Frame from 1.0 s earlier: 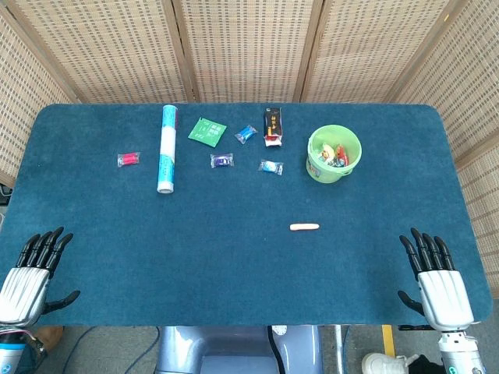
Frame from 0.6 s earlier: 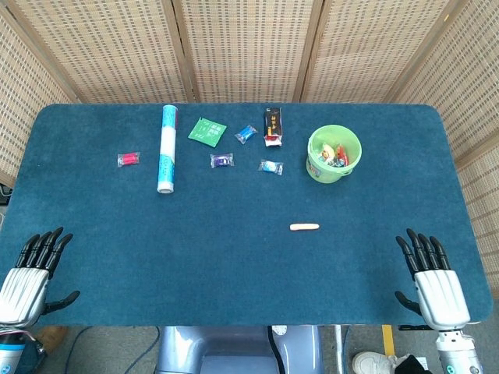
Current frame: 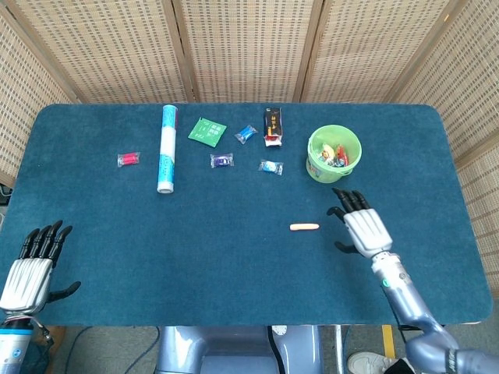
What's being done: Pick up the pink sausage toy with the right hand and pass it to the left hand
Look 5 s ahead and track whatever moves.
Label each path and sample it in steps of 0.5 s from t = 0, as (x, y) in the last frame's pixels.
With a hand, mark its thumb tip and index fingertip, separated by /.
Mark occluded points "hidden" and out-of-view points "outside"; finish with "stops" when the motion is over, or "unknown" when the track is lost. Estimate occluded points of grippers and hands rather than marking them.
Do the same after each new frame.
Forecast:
pink sausage toy: (304, 227) (304, 227) (304, 227) (304, 227) (302, 227) (290, 227) (259, 223) (227, 216) (226, 214) (227, 216) (229, 218)
left robot hand: (80, 283)/(71, 227) (82, 280)/(74, 225) (82, 280)/(74, 225) (82, 280)/(75, 225) (83, 280)/(76, 225) (90, 274)/(86, 219) (115, 249)/(125, 199) (163, 232)/(183, 195) (197, 228)/(211, 204) (210, 224)/(221, 204) (217, 224)/(227, 207)
right robot hand: (336, 244)/(328, 213) (314, 237)/(308, 218) (313, 233)/(308, 220) (311, 232)/(308, 222) (308, 231)/(305, 222) (297, 230)/(294, 222) (267, 227)/(263, 218) (235, 219)/(233, 211) (233, 217)/(231, 209) (234, 219)/(232, 211) (236, 221)/(233, 212)

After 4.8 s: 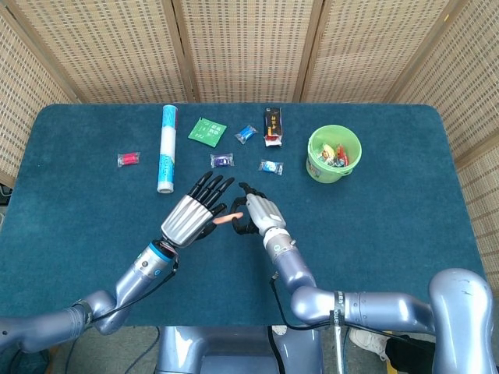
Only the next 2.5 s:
pink sausage toy: (228, 218) (230, 218) (232, 218) (235, 217) (242, 213) (214, 197)
left robot hand: (215, 224)/(225, 206) (220, 223)/(229, 209) (223, 223)/(231, 211) (221, 219)/(228, 208) (213, 210)/(218, 200) (186, 192)/(191, 182)
right robot hand: (235, 221)/(232, 213) (237, 221)/(234, 212) (238, 221)/(236, 212) (245, 220)/(243, 212) (264, 217)/(263, 210) (296, 217)/(295, 210)

